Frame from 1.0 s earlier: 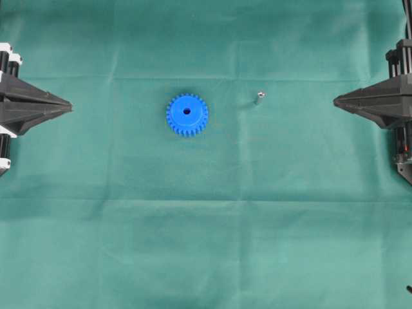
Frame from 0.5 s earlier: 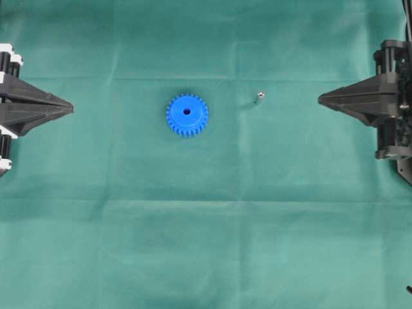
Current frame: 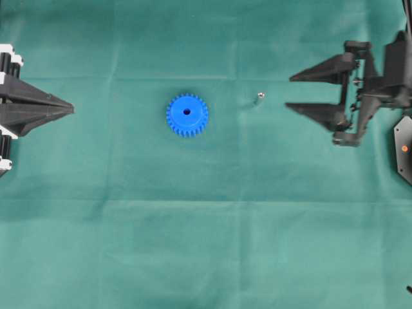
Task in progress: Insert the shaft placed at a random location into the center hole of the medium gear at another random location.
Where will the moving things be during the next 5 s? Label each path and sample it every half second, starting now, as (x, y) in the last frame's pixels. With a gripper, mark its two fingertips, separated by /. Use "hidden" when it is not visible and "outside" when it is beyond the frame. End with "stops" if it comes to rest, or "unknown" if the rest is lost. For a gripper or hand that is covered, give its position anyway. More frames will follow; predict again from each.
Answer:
small metal shaft: (259, 98) (259, 98) (259, 98) (259, 98) (259, 96) (258, 88) (257, 85) (222, 92) (191, 97) (184, 98) (183, 98)
right gripper: (289, 79)/(285, 104) (269, 73)/(261, 103) (262, 79)/(255, 107) (260, 84)/(253, 106) (258, 89)/(255, 96) (258, 79)/(255, 87) (256, 76)/(253, 84) (221, 82)/(218, 91) (188, 88)/(186, 96) (181, 89)/(179, 98) (180, 89)/(178, 98)

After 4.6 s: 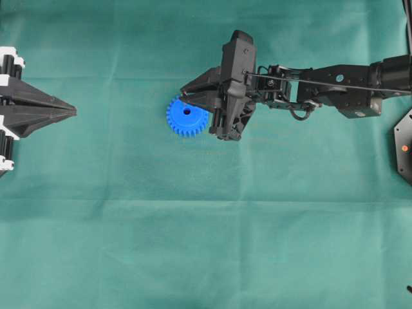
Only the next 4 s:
small metal shaft: (184, 98) (183, 98) (183, 97) (183, 100) (184, 104) (185, 108) (186, 110) stops
right gripper: (180, 89)/(179, 98) (179, 89)/(178, 98) (179, 88)/(177, 97) (179, 91)/(177, 100) (180, 96)/(178, 105) (182, 102)/(180, 110) (183, 104)/(181, 112) (184, 100)/(180, 117) (184, 89)/(177, 117)

